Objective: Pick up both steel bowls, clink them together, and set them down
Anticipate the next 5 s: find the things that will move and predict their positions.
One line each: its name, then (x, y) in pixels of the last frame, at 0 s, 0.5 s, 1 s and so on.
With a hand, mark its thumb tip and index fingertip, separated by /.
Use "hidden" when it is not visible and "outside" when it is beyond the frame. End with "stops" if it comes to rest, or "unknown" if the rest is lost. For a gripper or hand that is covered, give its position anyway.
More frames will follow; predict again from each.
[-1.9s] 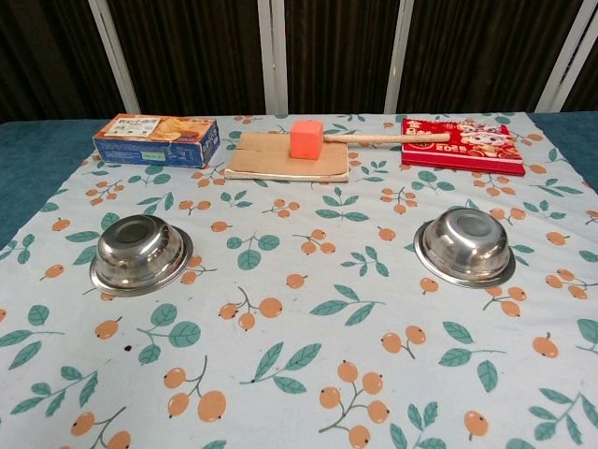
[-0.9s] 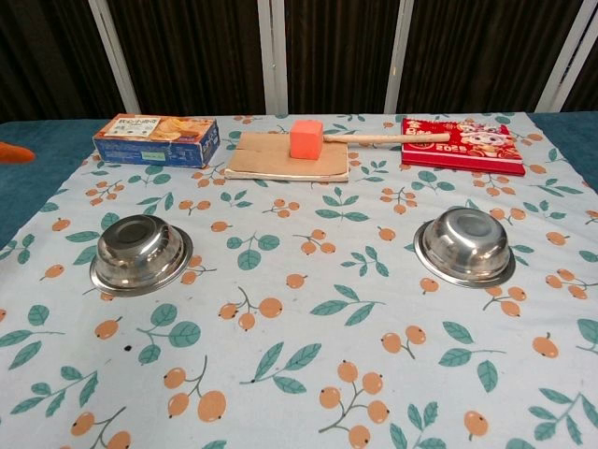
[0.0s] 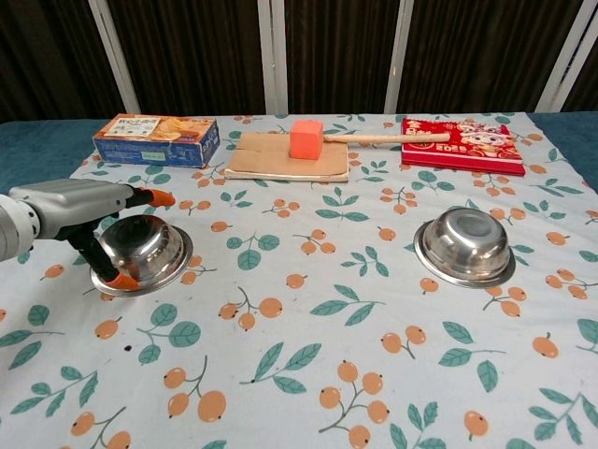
steel bowl: (141, 255) (143, 259) (136, 256) (141, 242) (130, 217) (118, 222) (122, 226) (126, 228) (125, 229) stops
left robot hand: (138, 285)/(175, 201) (145, 285)/(176, 207) (134, 281)/(166, 219) (136, 268)/(168, 203) (122, 245)/(156, 175) (107, 251)/(146, 180) (113, 253)/(150, 184) stops
right robot hand: outside outside outside outside outside (543, 247)/(485, 181) (524, 260)/(468, 197) (506, 263)/(455, 202) (491, 268)/(440, 207) (480, 267)/(428, 207) (477, 274)/(426, 211)

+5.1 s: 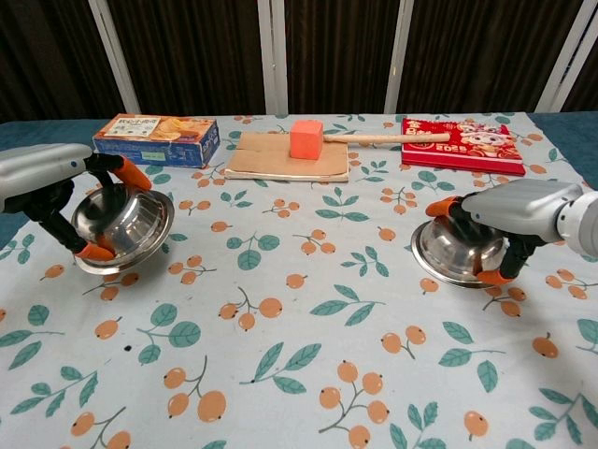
steel bowl: (121, 229) (118, 228) (117, 226) (123, 210) (143, 135) (167, 112) (184, 114) (204, 122) (224, 127) (243, 128) (247, 127)
steel bowl: (462, 248) (466, 247) (482, 222) (506, 173) (548, 142) (561, 129) (478, 137) (413, 135) (367, 130) (326, 135) (323, 125)
left robot hand: (114, 256)/(150, 187) (109, 255)/(146, 186) (109, 253)/(145, 184) (116, 239)/(148, 164) (139, 176)/(157, 76) (165, 157)/(177, 45) (181, 159)/(194, 46) (200, 166)/(214, 54) (220, 173)/(236, 59) (240, 175)/(257, 58) (246, 177)/(263, 56)
right robot hand: (477, 276)/(426, 212) (480, 273)/(433, 211) (493, 244)/(454, 181) (514, 193)/(490, 128) (552, 152)/(549, 97) (565, 124)/(576, 87) (484, 122)/(500, 104) (412, 115)/(431, 113) (360, 104)/(381, 110) (318, 108)/(342, 116) (315, 94)/(338, 107)

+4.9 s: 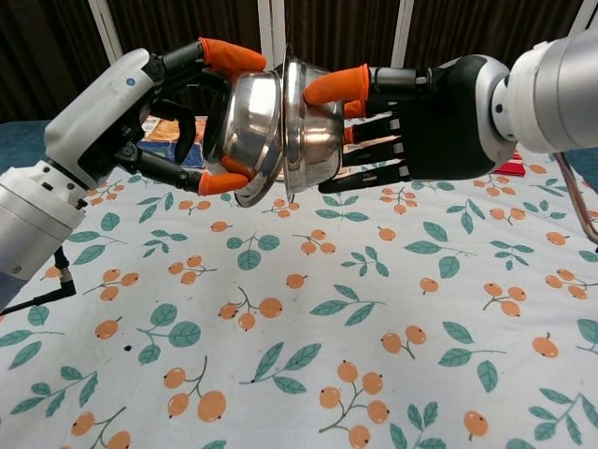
steel bowl: (248, 132) (242, 109) (238, 107) (266, 118) (286, 124) (279, 122) (247, 121) (215, 145) (195, 214) (197, 247) (202, 259)
steel bowl: (313, 125) (362, 123) (384, 123) (357, 116) (344, 111) (368, 102) (434, 108) (501, 145) (536, 201) (537, 249) (534, 276)
left robot hand: (249, 181)/(265, 63) (235, 163)/(254, 30) (231, 162)/(251, 28) (263, 173)/(283, 43) (287, 182)/(309, 52) (278, 183)/(306, 43) (242, 182)/(273, 46) (205, 193)/(242, 82) (180, 253)/(224, 161) (180, 280)/(227, 180) (184, 291)/(232, 181)
right robot hand: (305, 94)/(329, 108) (355, 93)/(376, 106) (381, 94)/(400, 109) (353, 84)/(375, 104) (340, 77)/(363, 102) (365, 69)/(387, 94) (430, 92)/(450, 84) (500, 155)/(504, 98) (540, 228)/(525, 148) (547, 283)/(517, 196) (548, 312)/(508, 224)

